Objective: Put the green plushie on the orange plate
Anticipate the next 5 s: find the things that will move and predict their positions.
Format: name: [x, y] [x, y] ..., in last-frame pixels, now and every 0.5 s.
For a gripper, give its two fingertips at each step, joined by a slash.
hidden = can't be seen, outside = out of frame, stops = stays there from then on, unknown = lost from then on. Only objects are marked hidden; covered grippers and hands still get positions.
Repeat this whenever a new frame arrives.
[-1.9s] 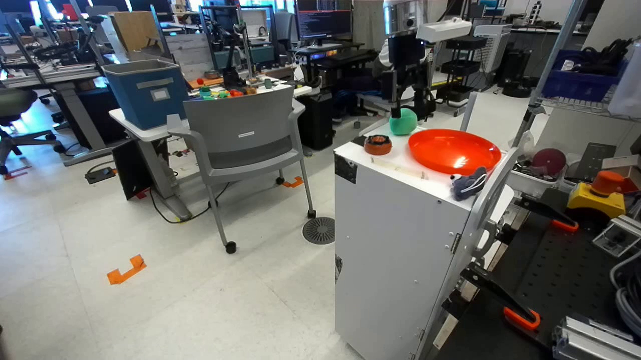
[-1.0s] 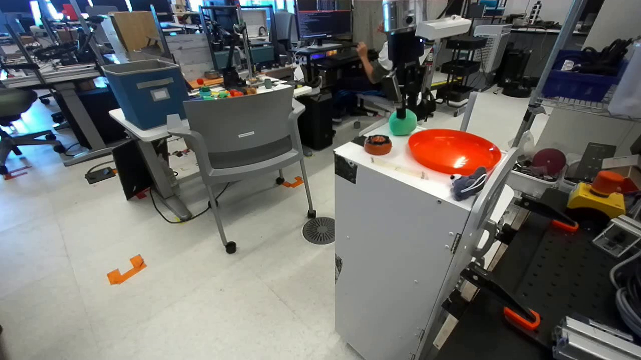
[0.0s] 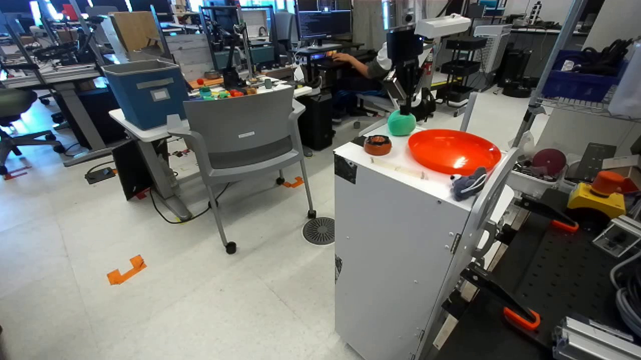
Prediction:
green plushie: [402, 123] [401, 122] [400, 119] [401, 115] [403, 111] [405, 113] [406, 115] [412, 114] [419, 114] [421, 116] [425, 119]
gripper: [406, 114]/[406, 115] [406, 114]/[406, 114] [404, 110]/[404, 110] [404, 104]/[403, 104] [408, 103]/[407, 104] [410, 107]/[410, 108] [413, 107]/[412, 107] [417, 105]/[417, 106] [426, 106]/[425, 106] [426, 107]/[426, 108] [432, 110]/[432, 110]

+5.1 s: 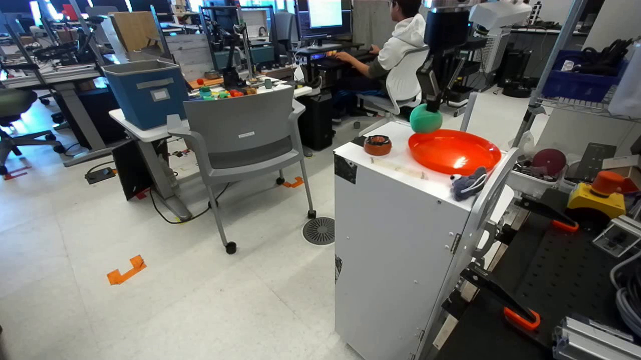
green plushie: [426, 119] [434, 125] [438, 127] [433, 131] stops
gripper: [433, 111]/[432, 111] [441, 116]/[441, 117] [444, 118]/[444, 118] [450, 115]/[442, 121] [454, 109]/[439, 121] [456, 106]/[437, 119] [456, 105]/[437, 119] [455, 105]/[437, 119] [451, 98]/[432, 113] stops

